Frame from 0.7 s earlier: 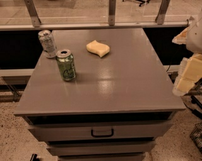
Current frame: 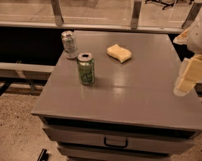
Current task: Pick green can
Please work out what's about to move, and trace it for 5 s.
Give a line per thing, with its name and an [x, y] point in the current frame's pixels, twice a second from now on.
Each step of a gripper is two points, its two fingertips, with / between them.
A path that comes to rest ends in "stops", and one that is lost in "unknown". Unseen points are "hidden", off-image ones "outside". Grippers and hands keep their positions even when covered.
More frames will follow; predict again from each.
robot gripper: [174, 41]/[179, 94] [152, 33]/[158, 85] [131, 25]/[138, 77] [113, 20]/[122, 71] [105, 24]/[114, 70] [97, 27]/[106, 70] [91, 33]/[101, 73] [84, 40]/[97, 77] [78, 47]/[93, 82] [77, 53]/[90, 81] [76, 58]/[88, 79]

